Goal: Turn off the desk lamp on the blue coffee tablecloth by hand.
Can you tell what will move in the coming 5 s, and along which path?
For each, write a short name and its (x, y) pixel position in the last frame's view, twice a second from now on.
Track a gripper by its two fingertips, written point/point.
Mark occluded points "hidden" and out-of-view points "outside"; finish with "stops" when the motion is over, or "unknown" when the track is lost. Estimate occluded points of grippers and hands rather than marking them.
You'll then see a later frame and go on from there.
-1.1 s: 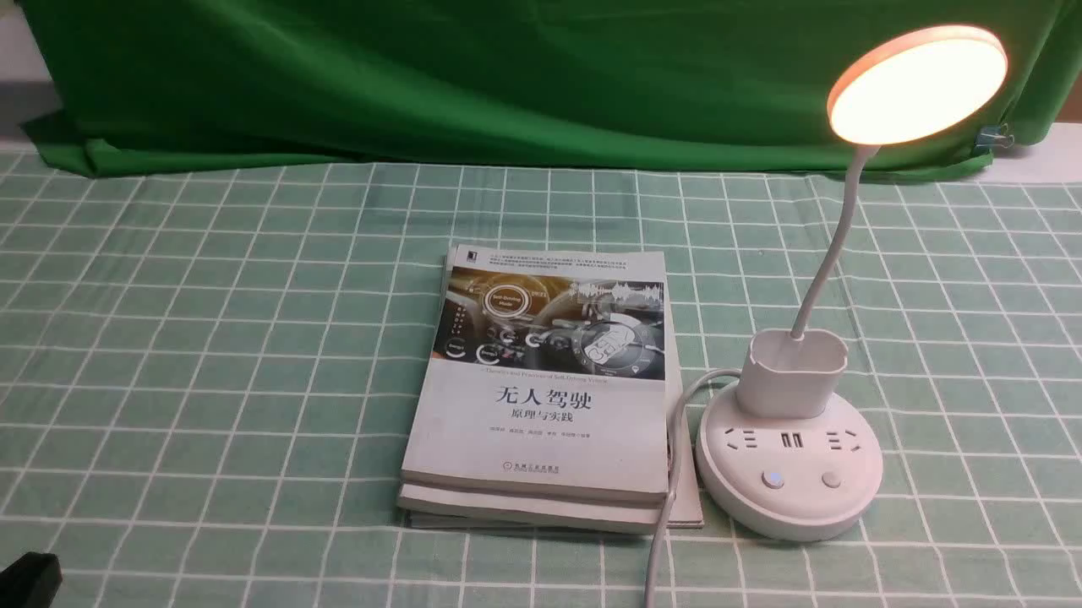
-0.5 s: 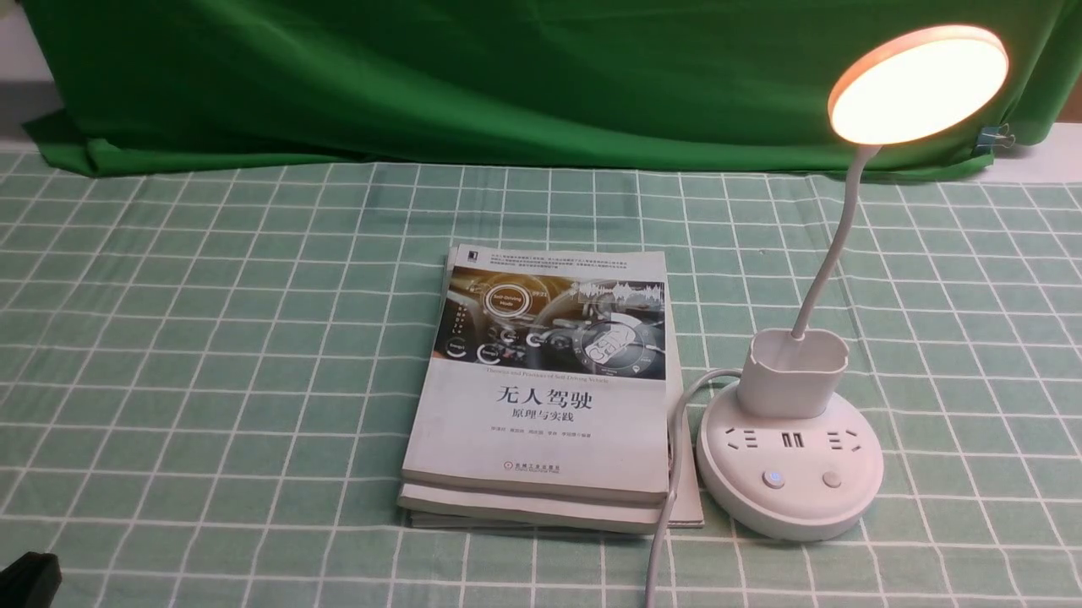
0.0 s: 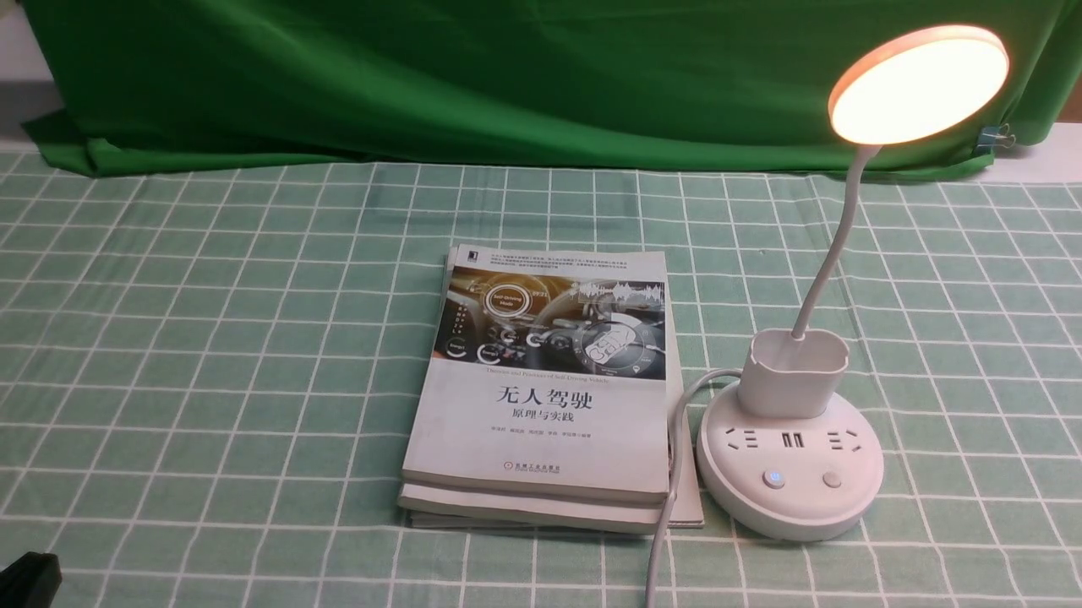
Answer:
robot's right gripper: outside outside (1046, 516)/(1052, 516) (858, 478)/(863, 477) (831, 466)/(836, 464) (832, 473)/(836, 472) (834, 459)/(839, 458) (834, 478)/(839, 477) (832, 455)/(837, 454) (826, 469)/(830, 468) (880, 410)/(885, 408)

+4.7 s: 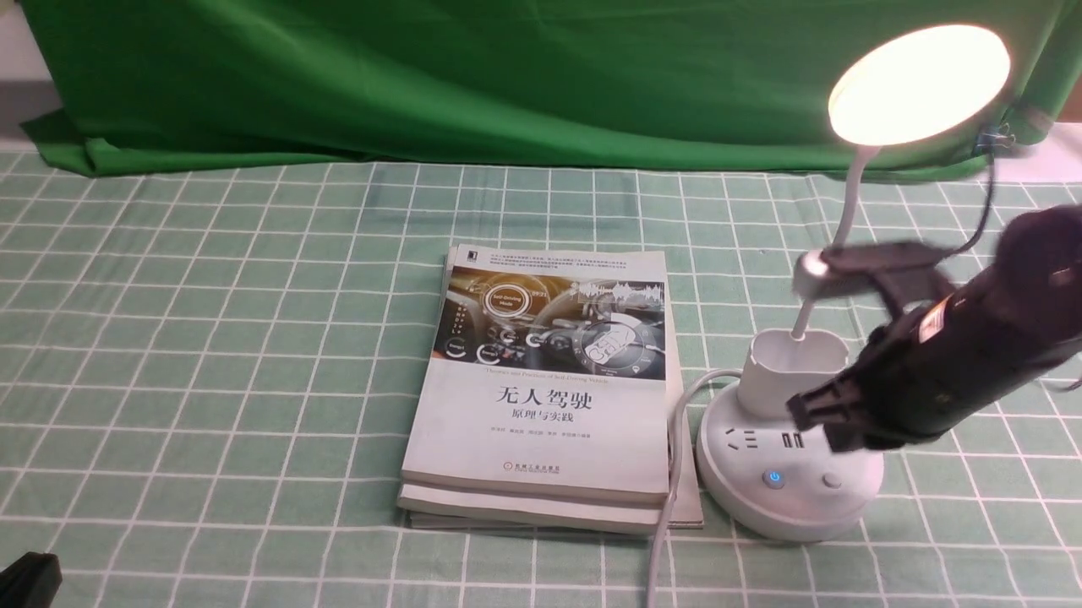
robot's right gripper: (836, 444)/(841, 443) (887, 406)/(892, 405) (834, 472)/(839, 471) (830, 476)/(835, 475) (829, 483)/(833, 482) (831, 459)/(836, 458) (829, 468)/(833, 467) (917, 496)/(923, 494) (977, 468)/(987, 466) outside outside

